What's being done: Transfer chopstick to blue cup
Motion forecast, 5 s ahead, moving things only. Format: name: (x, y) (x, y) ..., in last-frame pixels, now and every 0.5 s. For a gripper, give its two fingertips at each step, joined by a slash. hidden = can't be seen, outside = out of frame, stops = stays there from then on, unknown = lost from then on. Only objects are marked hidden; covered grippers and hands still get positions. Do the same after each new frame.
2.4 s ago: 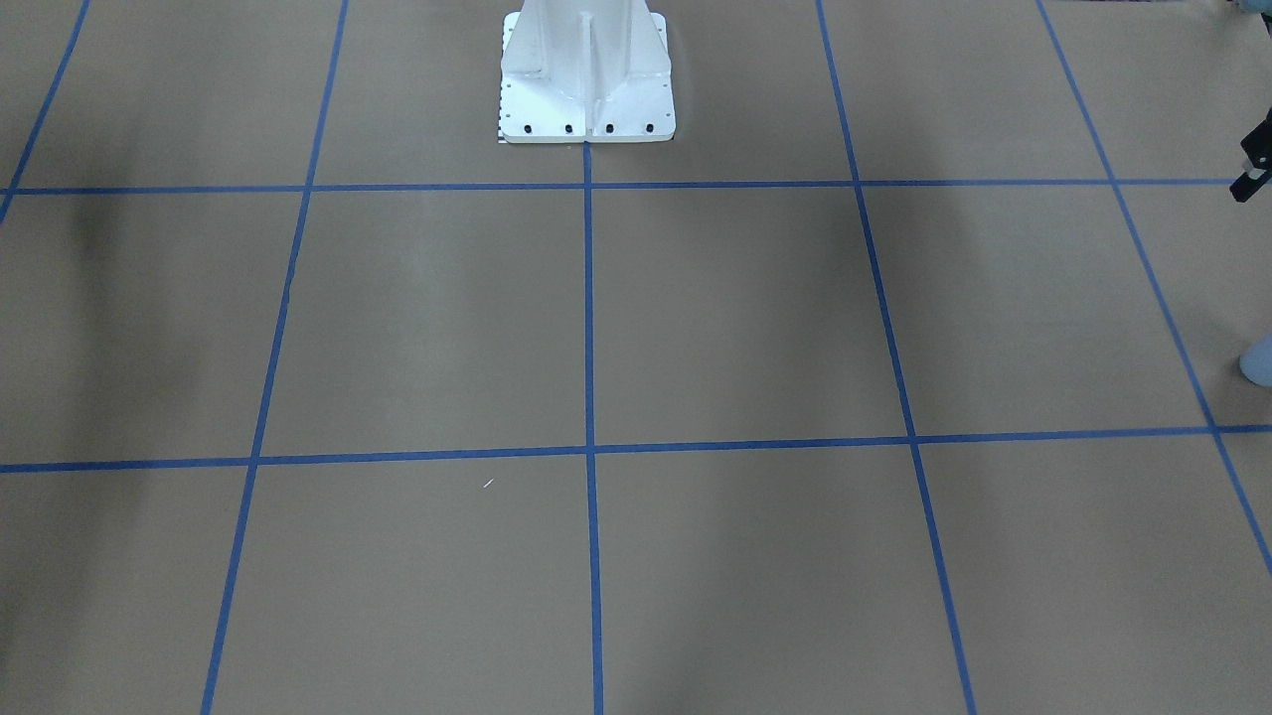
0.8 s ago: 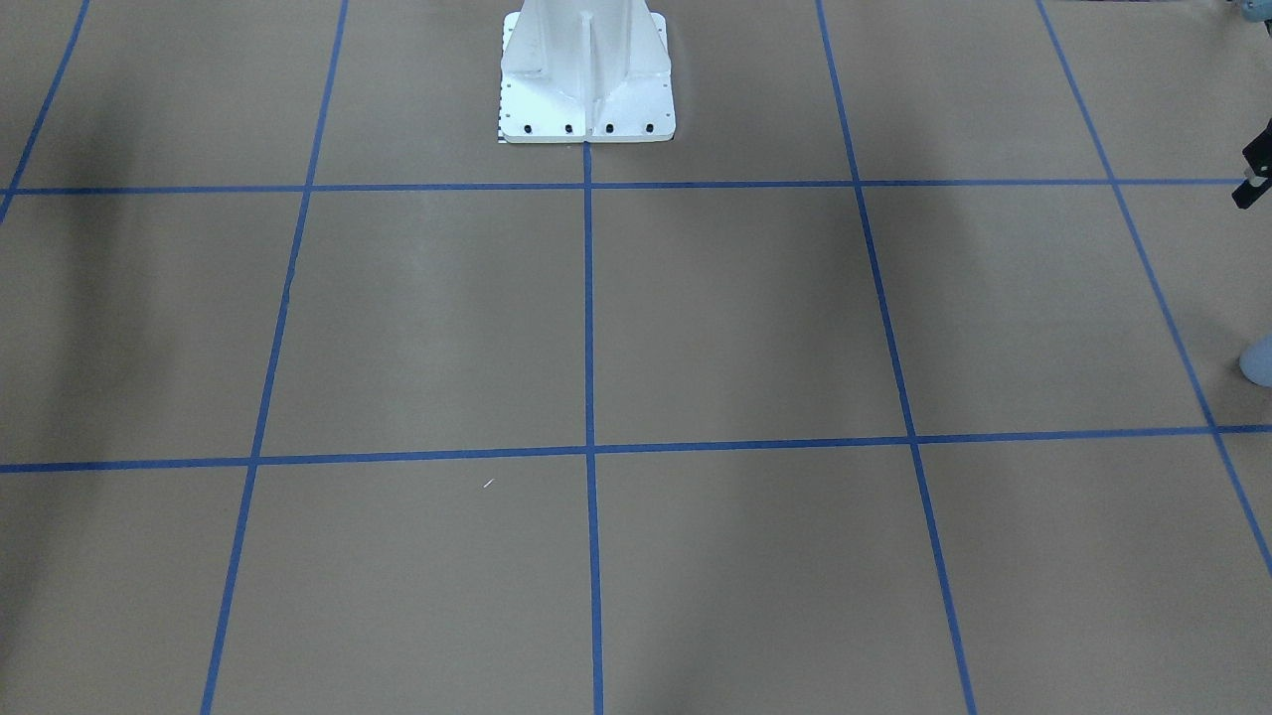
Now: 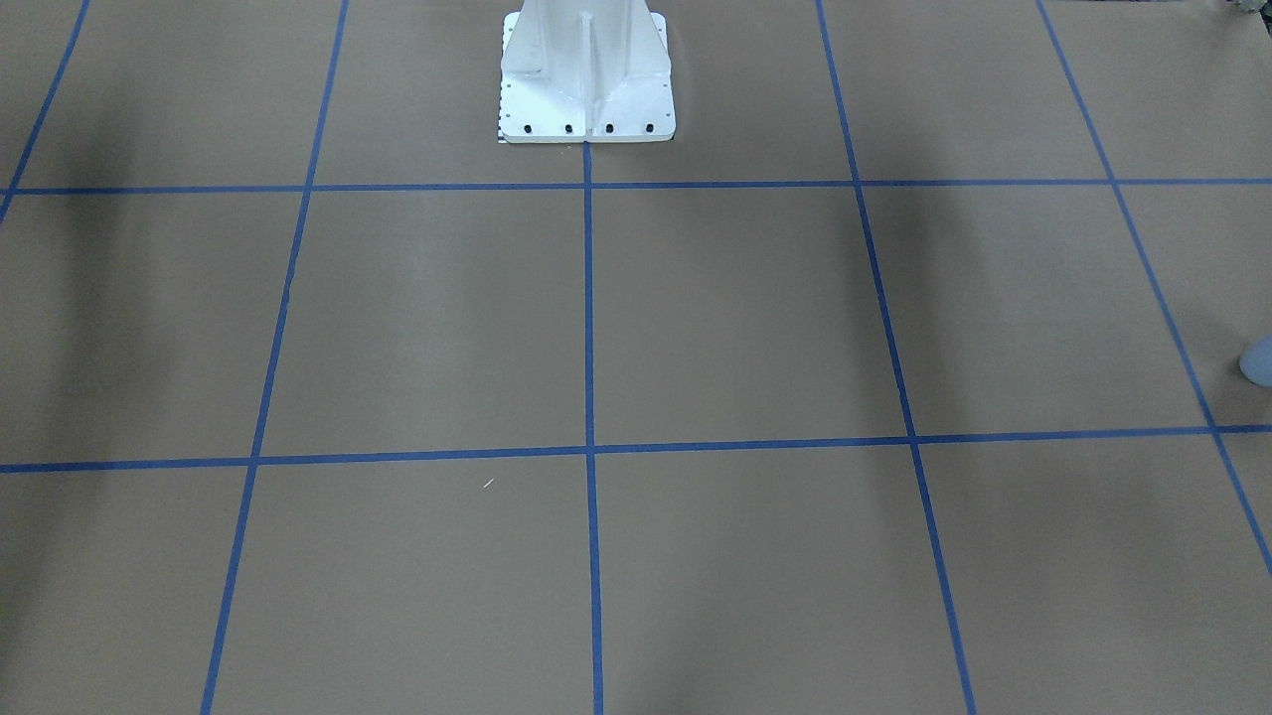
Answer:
blue cup: (1264, 360) (1264, 360) (1264, 360) (1264, 360) (1264, 360) (1264, 360) (1261, 360) (1258, 361) (1116, 364) (882, 348) (685, 329)
robot's left gripper: outside outside outside outside outside outside outside outside (1225, 364)/(1223, 364) (894, 345)/(891, 346) (672, 308)/(669, 309)

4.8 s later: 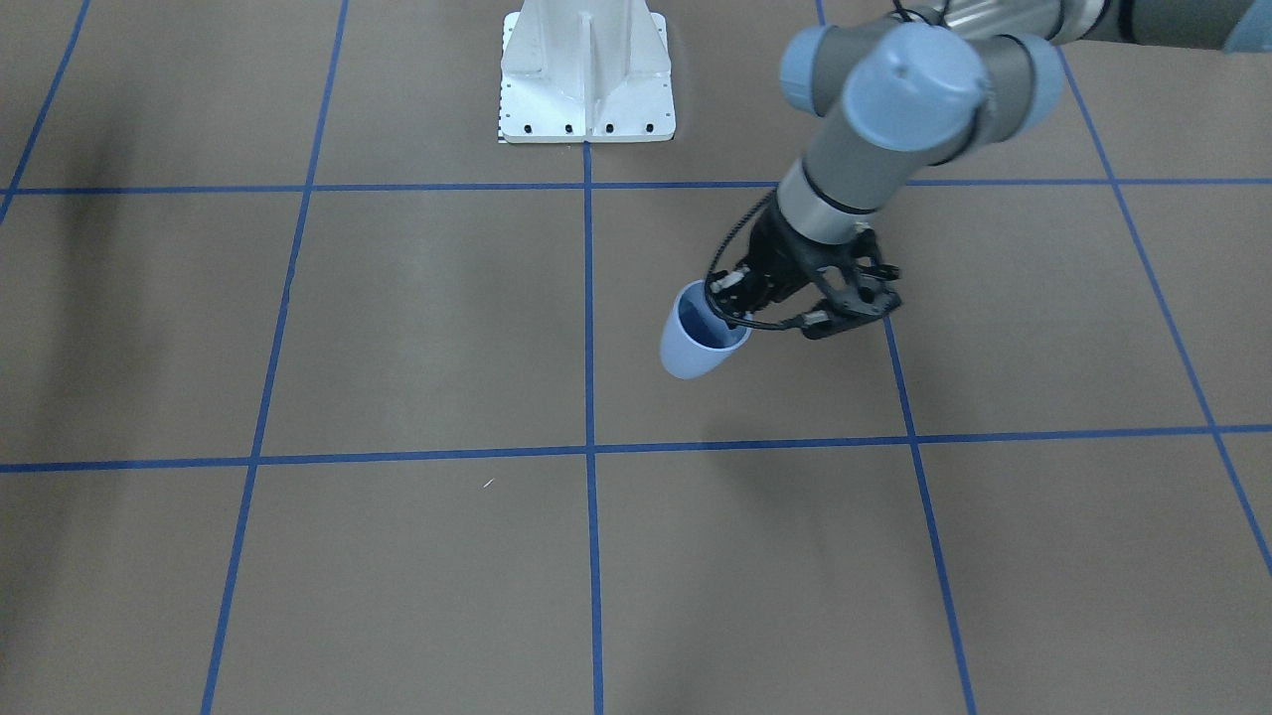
blue cup: (702, 330) (661, 328) (620, 325) (587, 324) stops
robot's left gripper: (740, 323)/(736, 324) (623, 311)/(619, 311) (616, 316)/(612, 316) (617, 313)/(614, 314) (639, 298)/(593, 306) (712, 273)/(667, 280) (760, 275)/(714, 281) stops

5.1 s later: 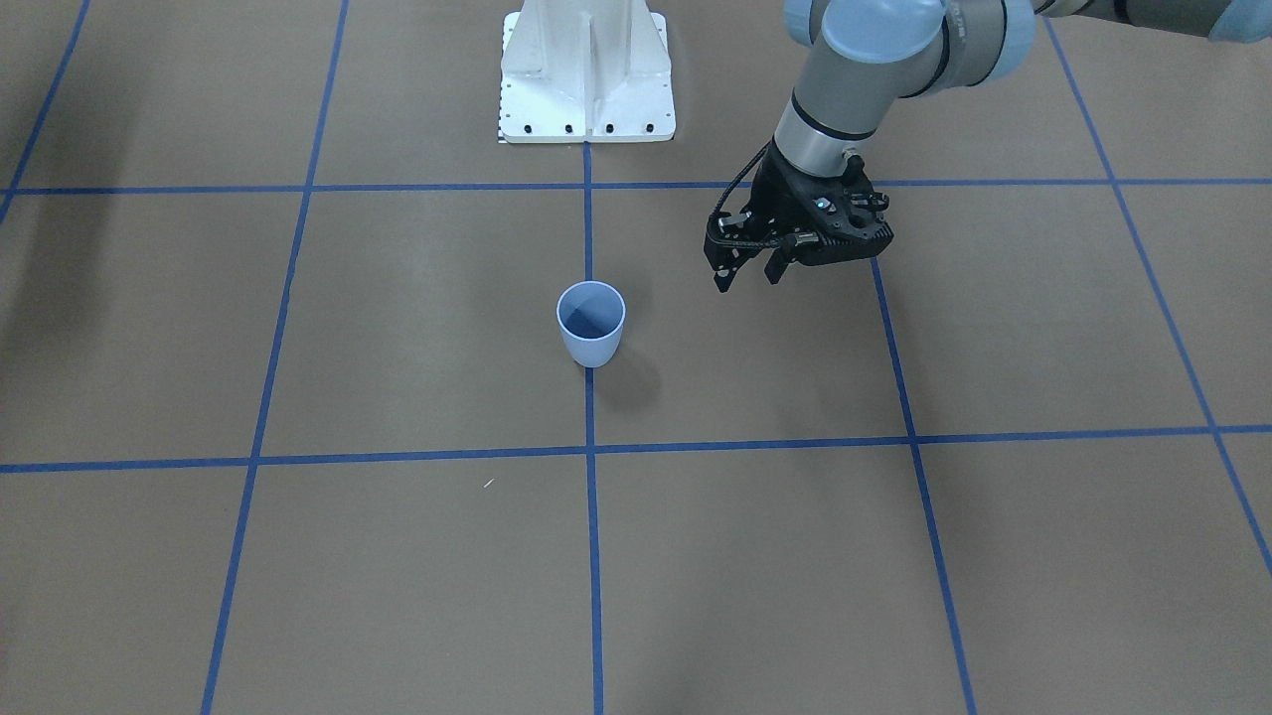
pink chopstick: hidden hidden hidden hidden hidden hidden (519, 220) (534, 236) (553, 256) (572, 276) (569, 276)
robot's left gripper: (767, 280)/(721, 287) (767, 280)/(720, 288) (766, 280)/(719, 288) (796, 275)/(750, 282) (899, 274)/(852, 278) (938, 294)/(900, 296) (981, 293)/(922, 295) (1024, 267)/(956, 271) (1033, 263)/(967, 269) stops
robot's right gripper: outside outside outside outside outside (323, 179)/(314, 177) (482, 152)/(474, 150) (537, 159)/(528, 157) (563, 196)/(554, 194) (570, 217)/(555, 214) (533, 219)/(462, 202)

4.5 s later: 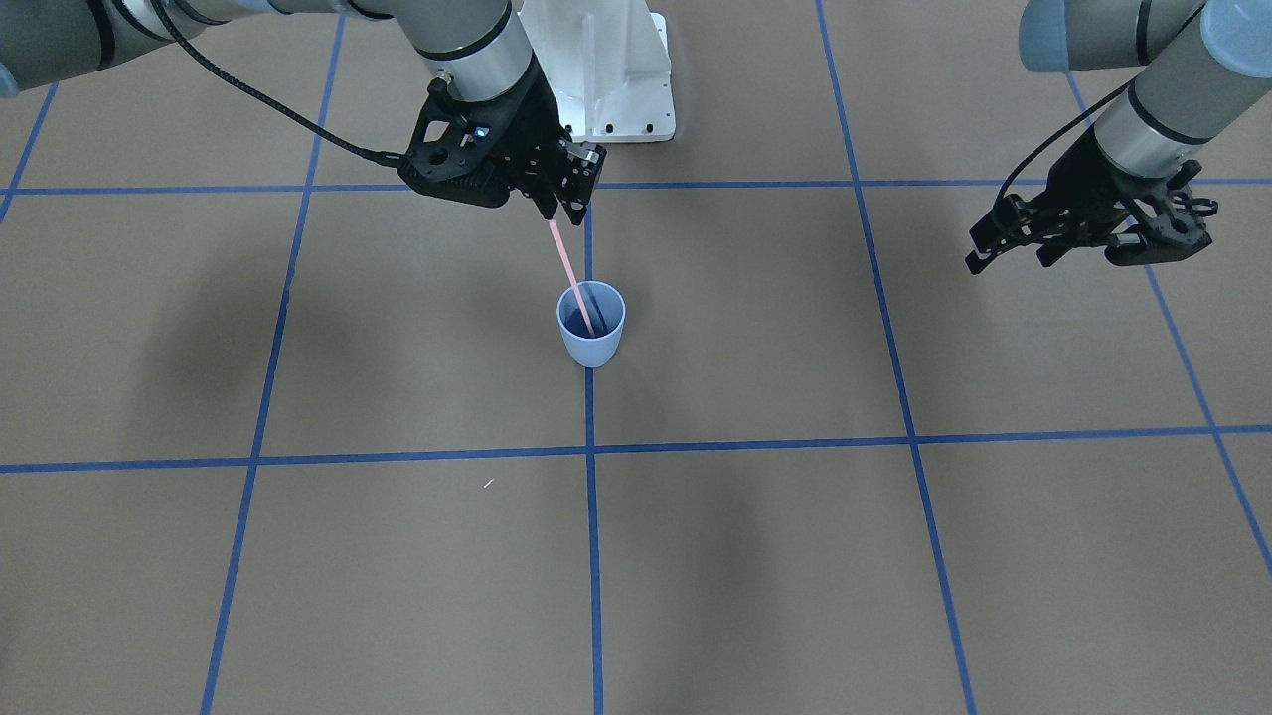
robot's left gripper: (1037, 262)/(971, 268) (1041, 261)/(974, 265) (1095, 263)/(1023, 259) (1167, 262)/(1091, 252) (1196, 258)/(1116, 244) (1200, 258)/(1120, 247) (1204, 254)/(1124, 244) stops
robot's right gripper: (571, 217)/(554, 214) (529, 219)/(457, 202) (327, 232)/(251, 215) (107, 246)/(13, 238) outside outside outside outside outside stops

